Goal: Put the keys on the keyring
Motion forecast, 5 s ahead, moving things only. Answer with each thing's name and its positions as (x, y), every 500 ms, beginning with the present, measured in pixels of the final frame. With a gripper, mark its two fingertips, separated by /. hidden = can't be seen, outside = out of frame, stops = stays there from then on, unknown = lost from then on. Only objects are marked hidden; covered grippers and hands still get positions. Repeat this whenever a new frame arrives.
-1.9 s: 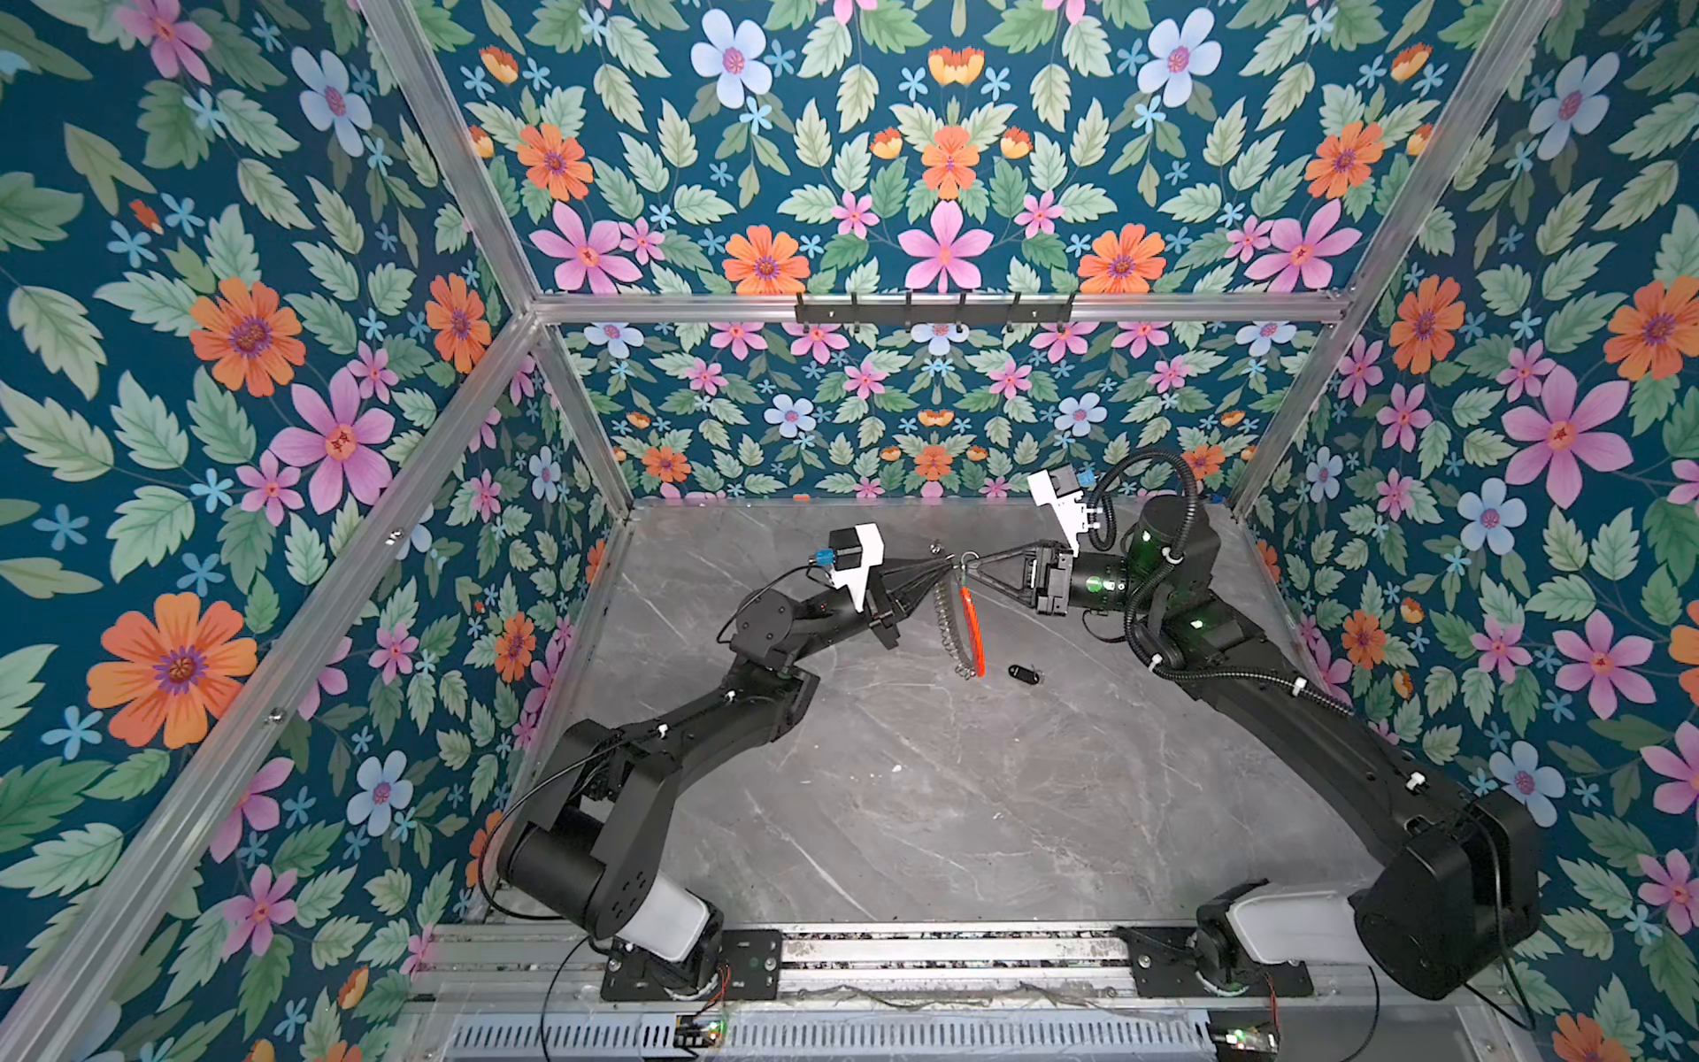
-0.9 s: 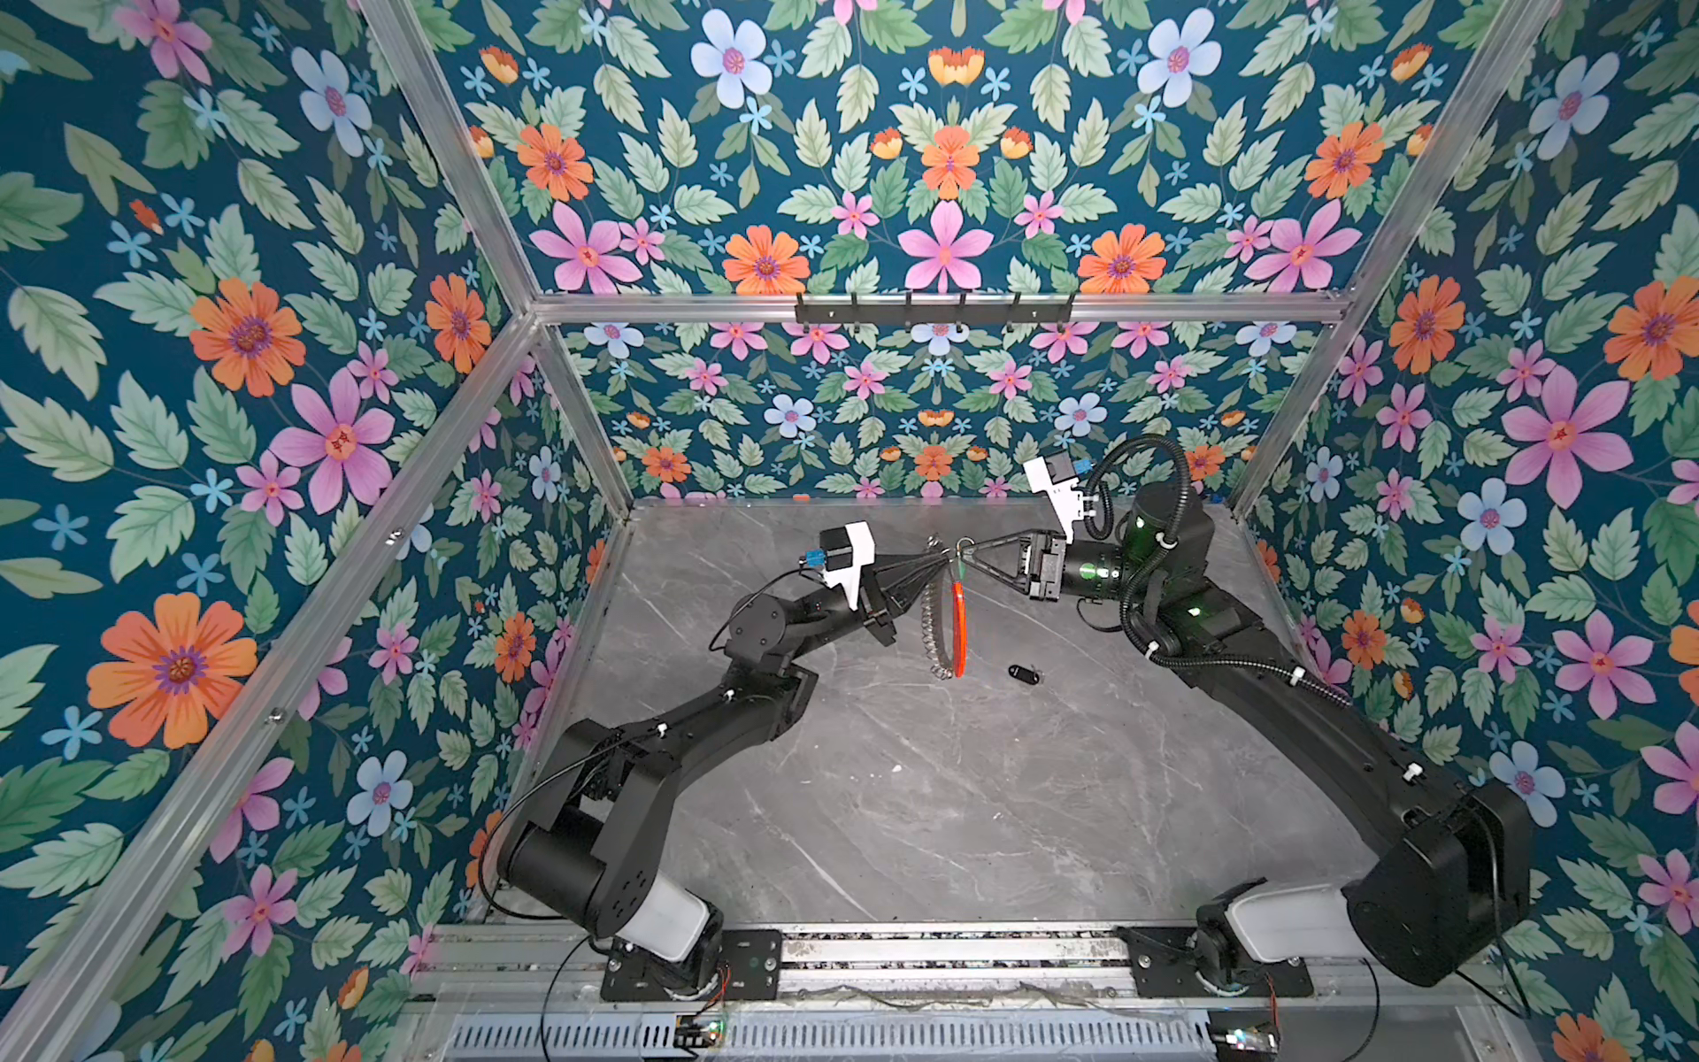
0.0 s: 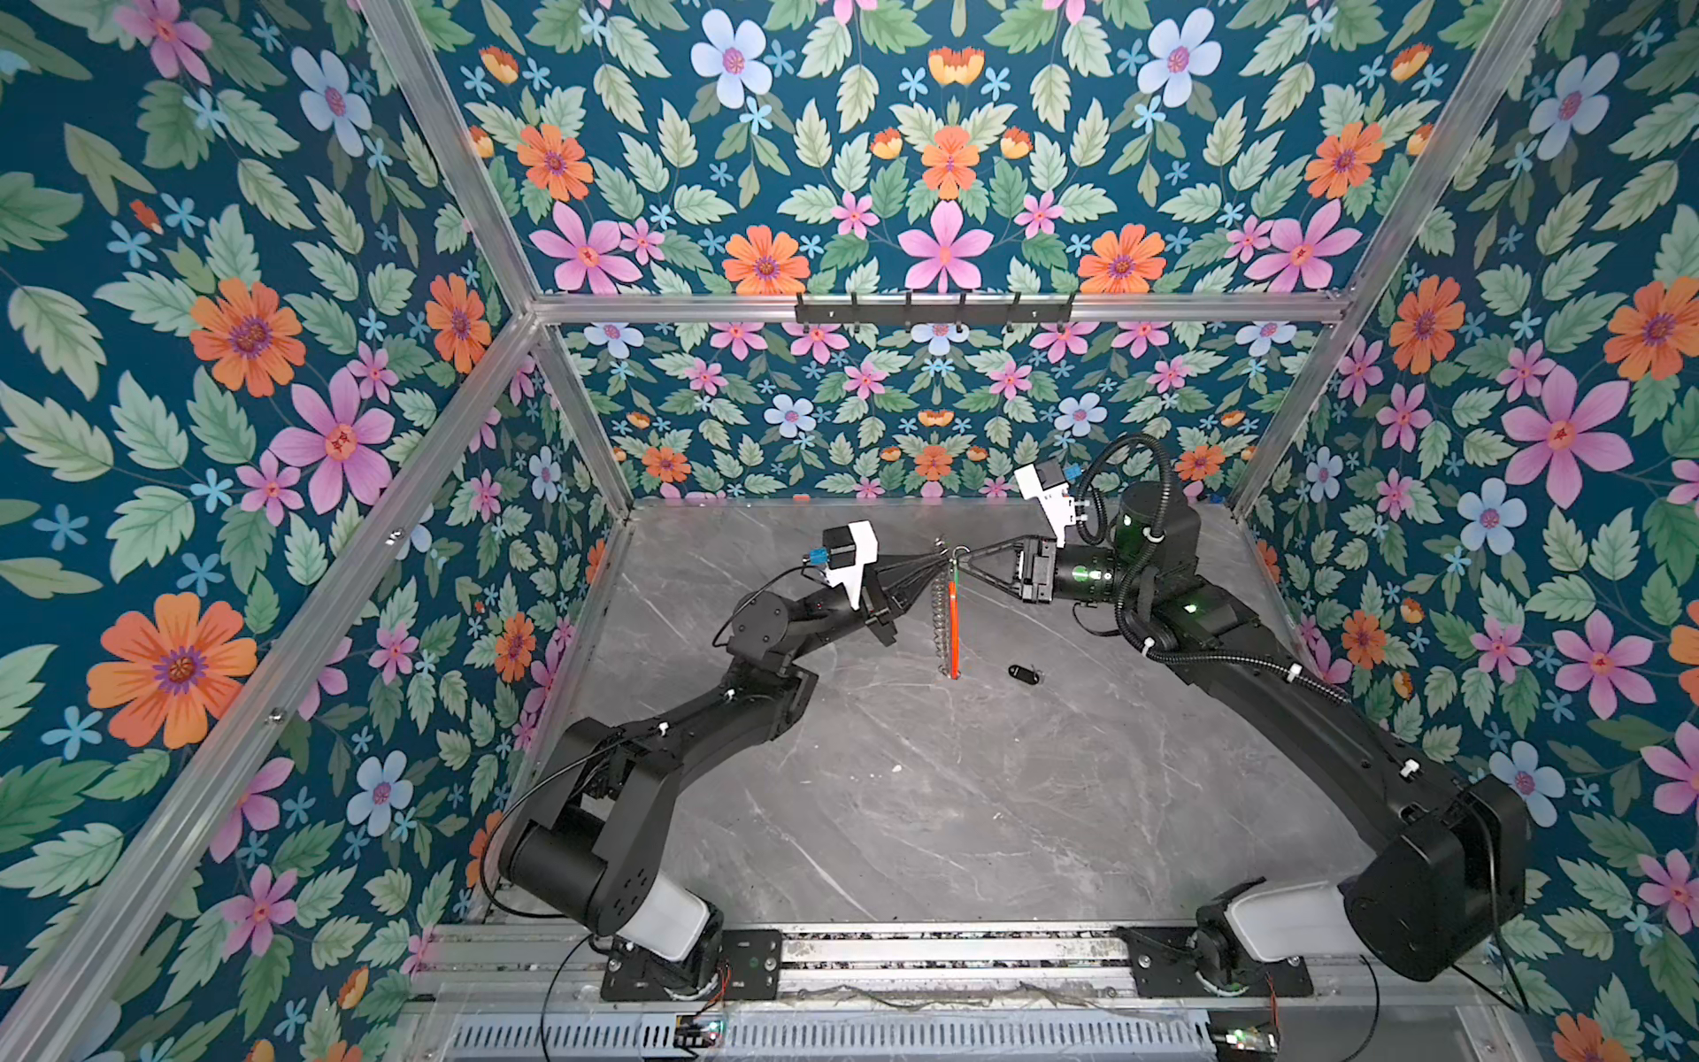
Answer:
green-headed key: (956, 568) (953, 568) (964, 571) (974, 568) (976, 566) (979, 574) (982, 588) (985, 602) (987, 616) (980, 612) (967, 603)
robot's right gripper: (960, 559)/(960, 559) (959, 566)/(959, 566) (999, 542)/(1007, 542) (984, 543)/(992, 538) (970, 538)/(974, 535) (969, 537)/(969, 537) (975, 546)/(975, 546) (972, 582)/(972, 581) (970, 593)/(970, 593) stops

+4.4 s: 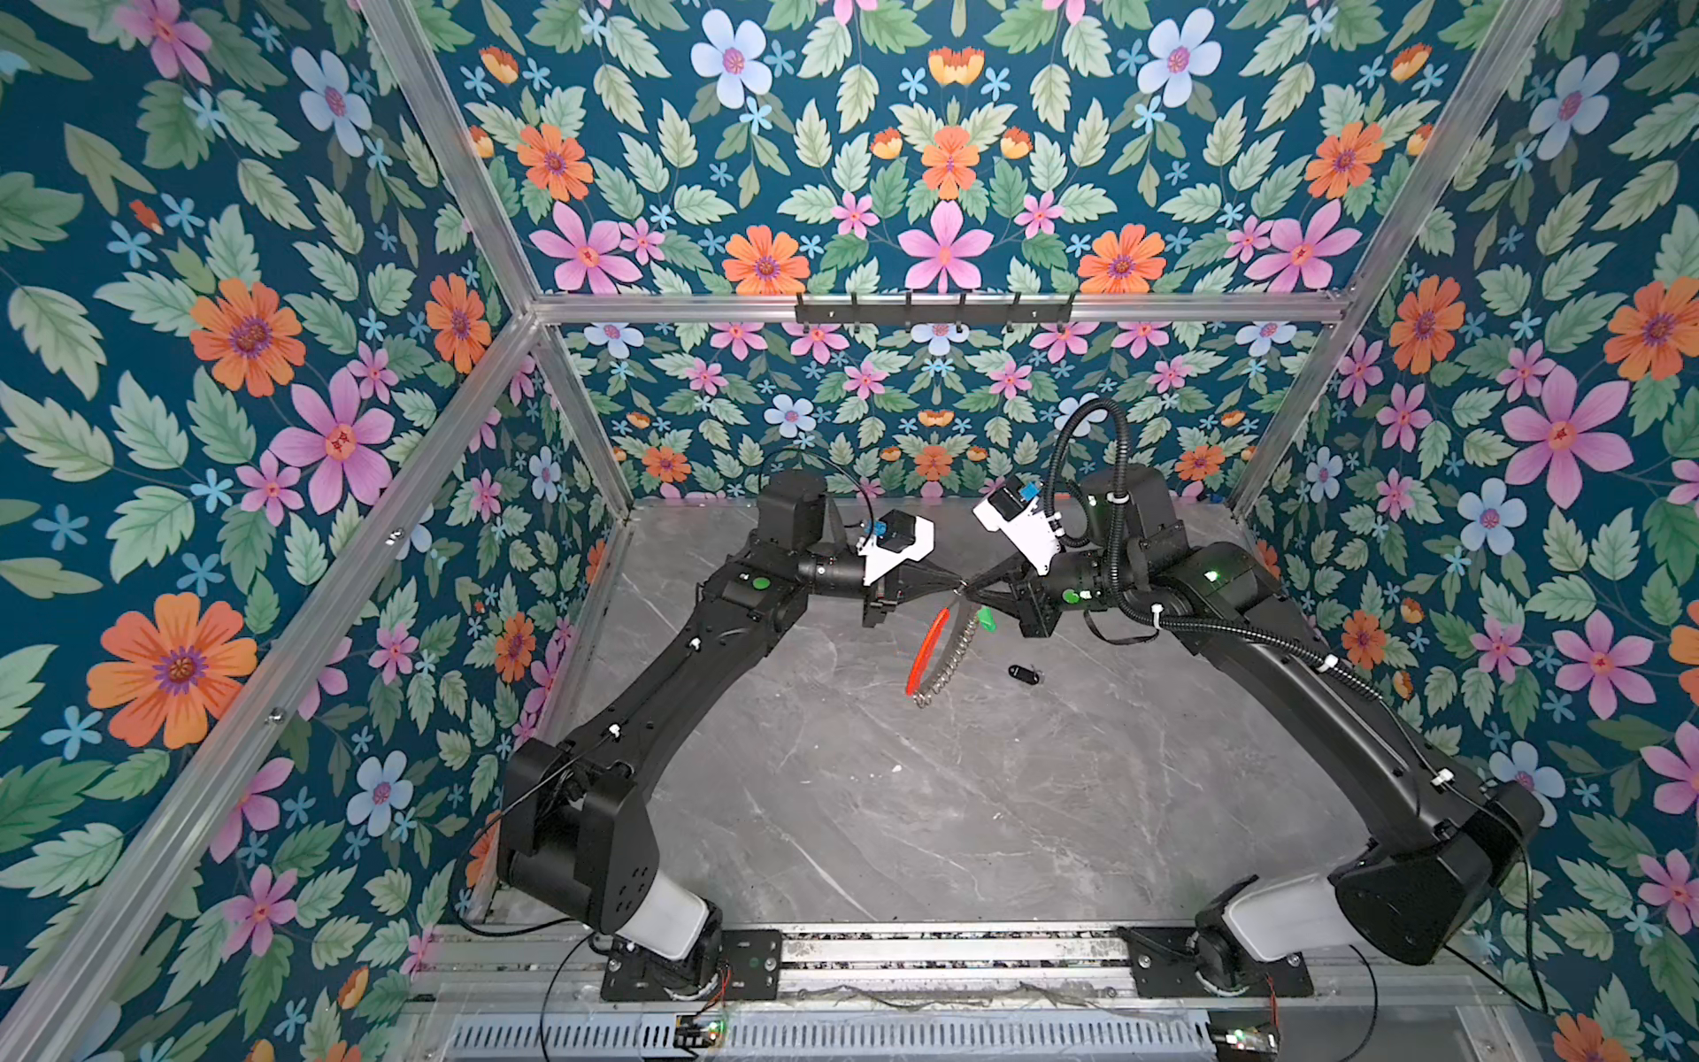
large metal keyring with red handle: (942, 648) (949, 639) (950, 630) (938, 623) (937, 618) (933, 613) (938, 611) (941, 607) (938, 603) (939, 605) (950, 619)
green-headed key: (982, 613) (968, 604) (959, 597) (962, 596) (957, 592) (953, 578) (950, 571) (950, 568) (953, 566) (958, 567) (966, 584)
robot's left gripper: (962, 583)/(962, 583) (954, 591)/(954, 591) (952, 566)/(952, 566) (952, 562)/(952, 562) (947, 552)/(947, 552) (938, 545)/(938, 545) (933, 540)/(933, 540) (938, 536)/(938, 536) (940, 531)/(940, 531) (944, 531)/(944, 531) (941, 539)/(950, 560)
robot's right gripper: (966, 593)/(966, 593) (963, 600)/(965, 597) (960, 595)/(963, 592) (958, 581)/(961, 577) (952, 581)/(953, 580) (956, 586)/(965, 575) (964, 543)/(971, 536) (955, 526)/(958, 521) (954, 530)/(955, 529) (951, 531)/(953, 529) (961, 546)/(961, 546)

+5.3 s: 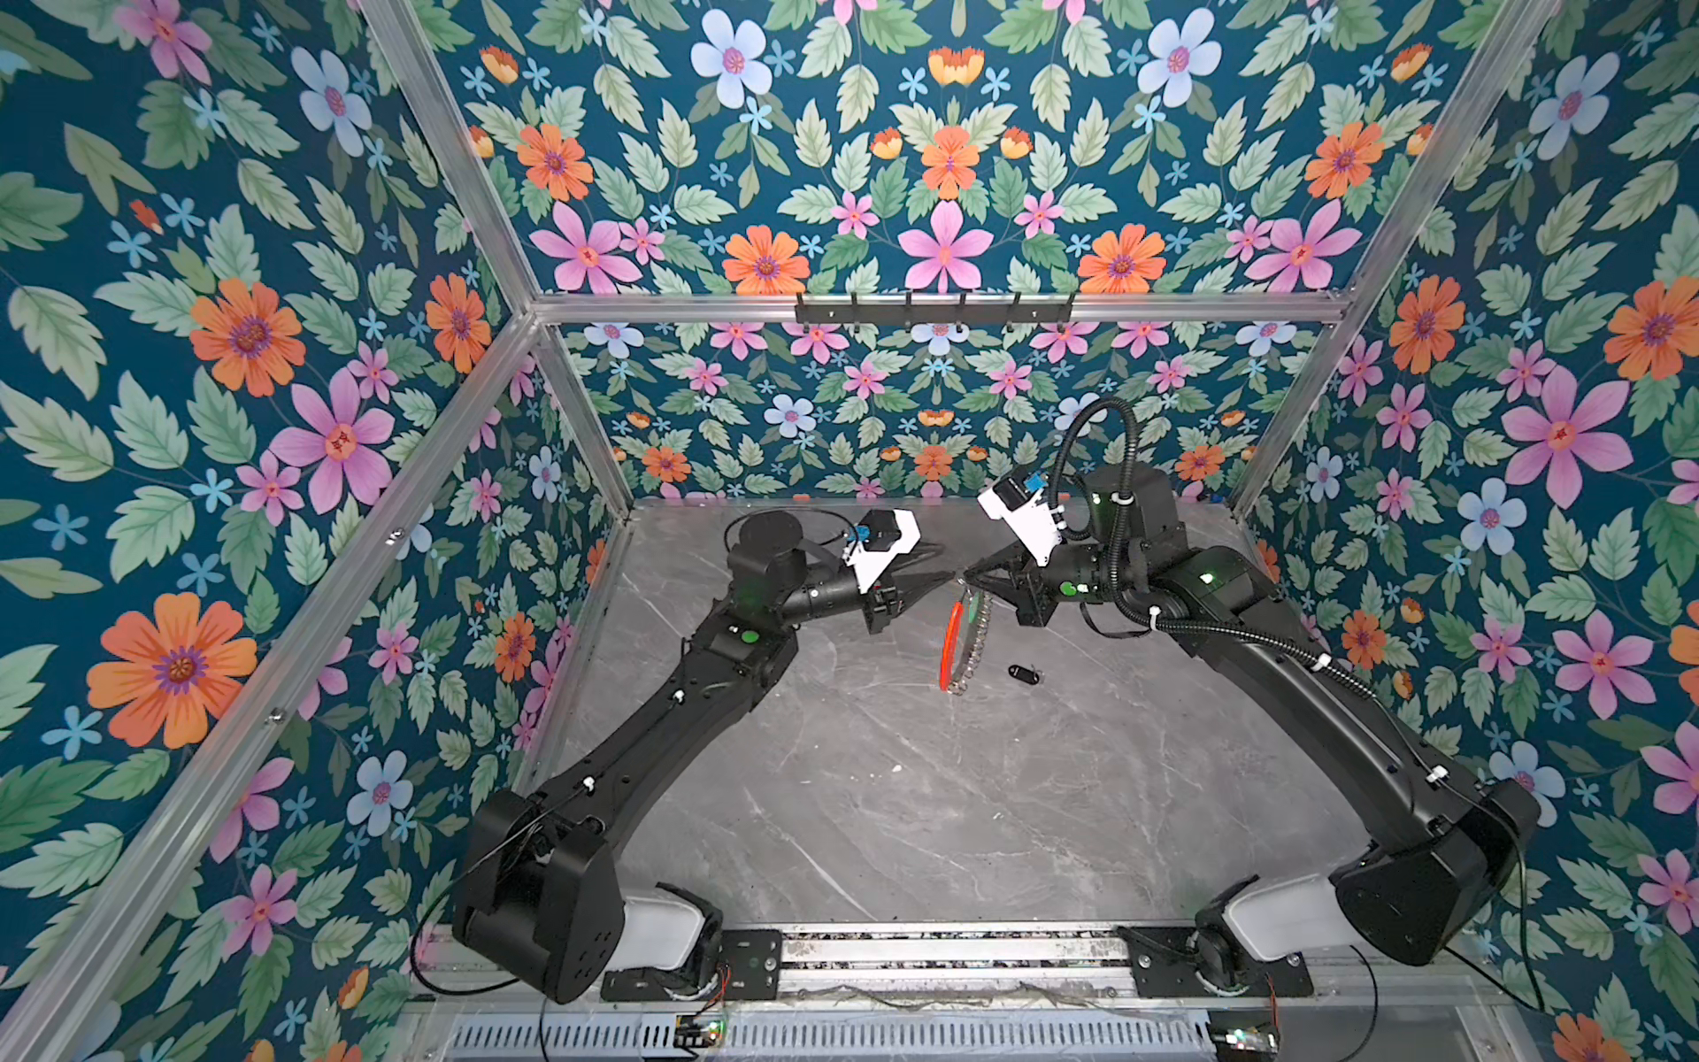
large metal keyring with red handle: (964, 637) (956, 647) (953, 652) (954, 655) (953, 645) (955, 621) (958, 608) (945, 603) (932, 597) (949, 603) (965, 606)
green-headed key: (972, 605) (971, 619) (969, 624) (969, 621) (968, 608) (962, 588) (958, 573) stops
robot's left gripper: (947, 553)/(954, 574) (960, 581)/(962, 594) (963, 583)/(965, 597) (962, 596)/(962, 596) (959, 576)/(959, 576) (953, 557)/(953, 557) (951, 545)/(951, 545) stops
robot's right gripper: (967, 576)/(967, 576) (968, 597)/(968, 596) (967, 597)/(967, 597) (965, 598)/(965, 598) (965, 579)/(965, 579) (979, 561)/(988, 551) (976, 551)/(984, 541) (972, 548)/(972, 548) (962, 554)/(962, 554) (979, 554)/(984, 546) (976, 538)/(981, 530)

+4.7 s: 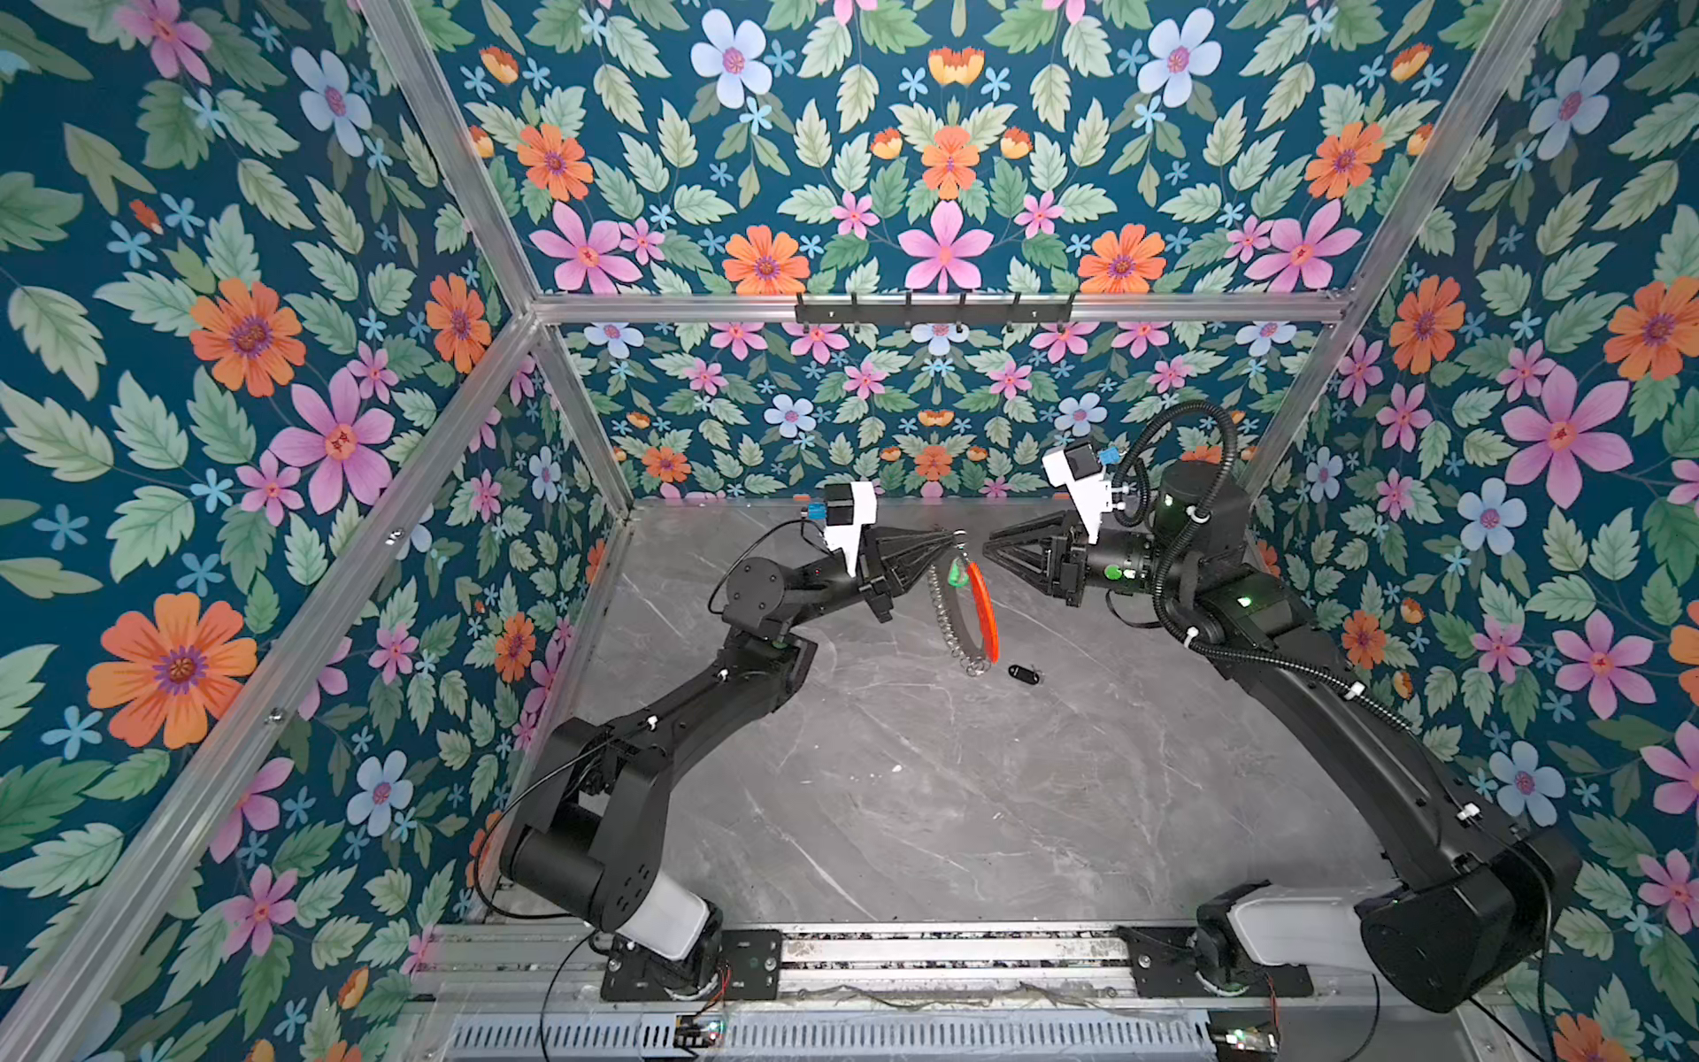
large metal keyring with red handle: (964, 608) (965, 604) (967, 609) (970, 621) (972, 632) (956, 641) (952, 639) (950, 638) (960, 645) (962, 635) (972, 608)
green-headed key: (956, 568) (963, 566) (969, 573) (973, 585) (977, 597) (971, 609) (969, 613) (972, 613) (974, 611) (970, 602) (966, 573)
robot's left gripper: (951, 537)/(951, 537) (954, 536)/(954, 536) (956, 537)/(956, 537) (953, 532)/(959, 550) (952, 559)/(956, 576) (965, 569)/(967, 586) (972, 578)/(973, 586) (972, 589)/(972, 589) (969, 579)/(970, 583) (961, 577)/(961, 577) (957, 550)/(957, 550)
robot's right gripper: (986, 547)/(991, 538) (971, 541)/(975, 534) (968, 539)/(969, 538) (972, 545)/(972, 545) (983, 577)/(983, 577) (977, 590)/(977, 590) (976, 592)/(977, 592) (975, 594)/(975, 594) (973, 590)/(974, 589) (973, 582)/(983, 568) (980, 552)/(987, 542)

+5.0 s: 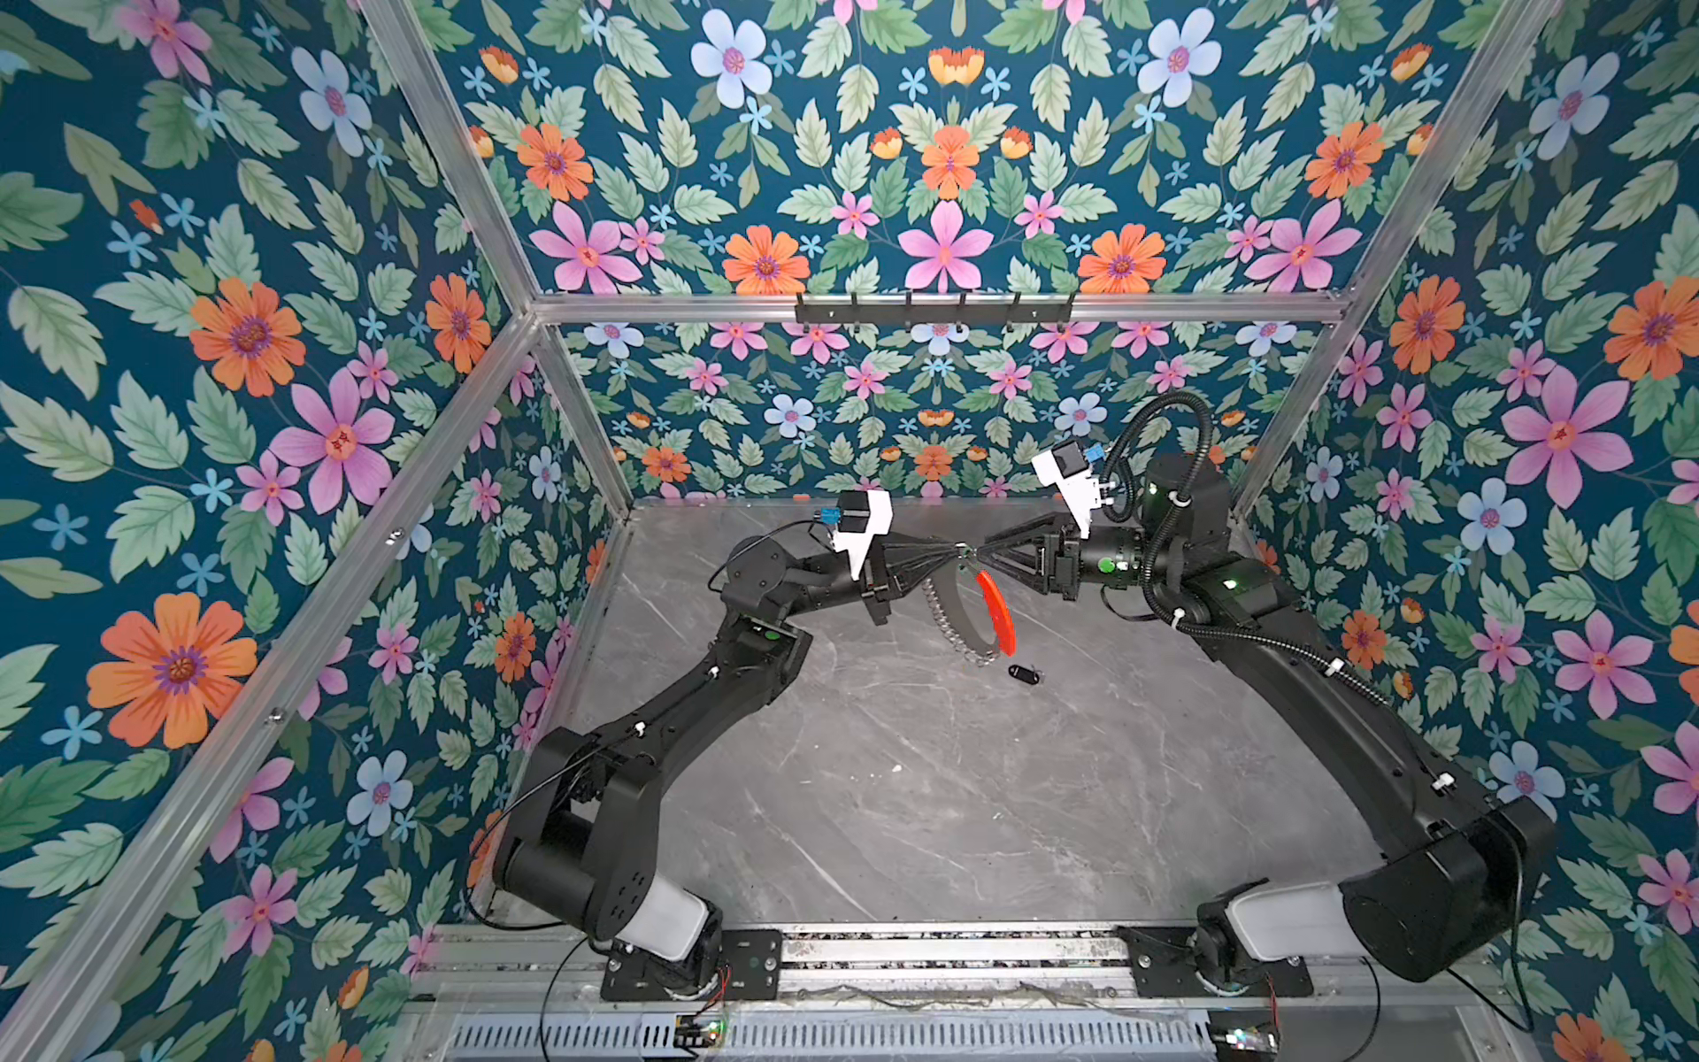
large metal keyring with red handle: (972, 608) (956, 604) (946, 596) (926, 574) (959, 598) (971, 601) (942, 594) (956, 602) (955, 617) (948, 633) (950, 636)
robot's right gripper: (980, 552)/(987, 542) (976, 550)/(977, 541) (966, 550)/(966, 550) (943, 557)/(943, 557) (974, 557)/(980, 545) (968, 528)/(972, 520) (964, 520)/(964, 519) (975, 538)/(975, 538) (988, 576)/(988, 576) stops

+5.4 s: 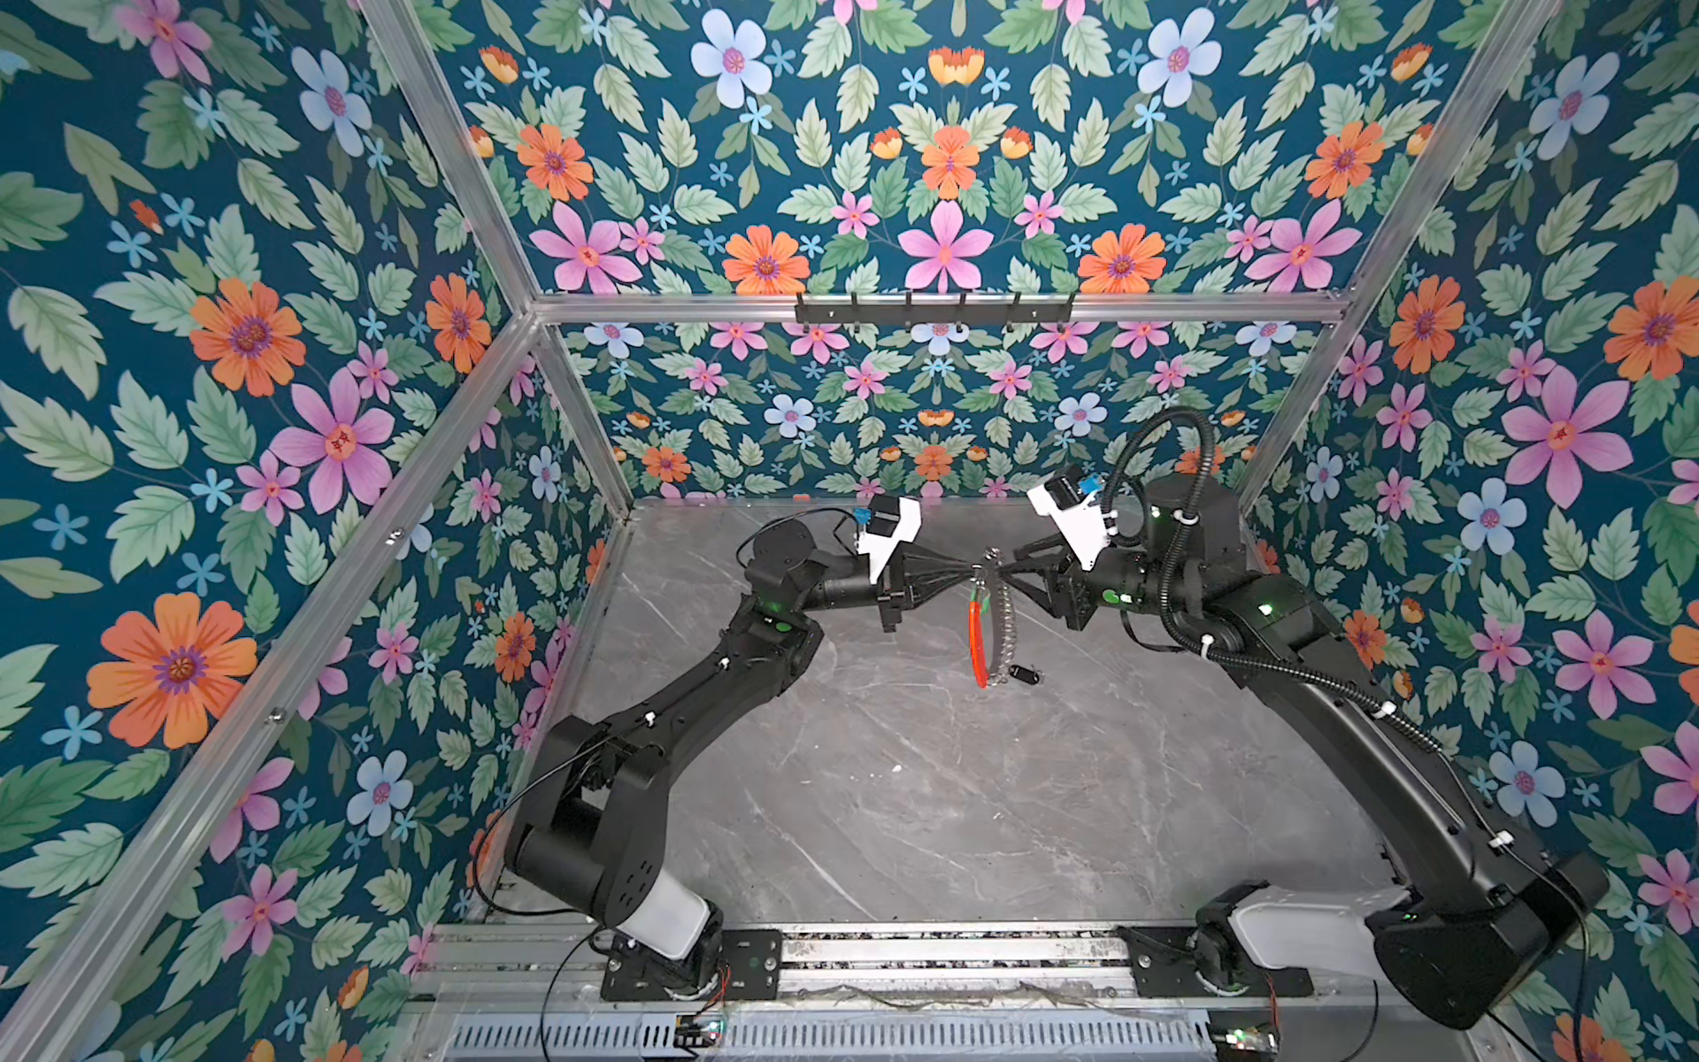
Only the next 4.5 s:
large metal keyring with red handle: (990, 624) (972, 597) (960, 588) (937, 583) (972, 601) (987, 601) (958, 585) (952, 590) (976, 598) (980, 594)
green-headed key: (990, 589) (976, 566) (961, 553) (956, 552) (966, 561) (980, 554) stops
robot's left gripper: (972, 569)/(972, 569) (959, 523)/(959, 523) (963, 513)/(963, 513) (964, 510)/(964, 510) (965, 518)/(965, 518) stops
robot's right gripper: (1001, 571)/(1014, 556) (988, 549)/(997, 535) (965, 543)/(966, 542) (947, 541)/(947, 540) (971, 553)/(972, 553) (985, 544)/(986, 543) (988, 540)/(989, 539) (998, 535)/(999, 534) stops

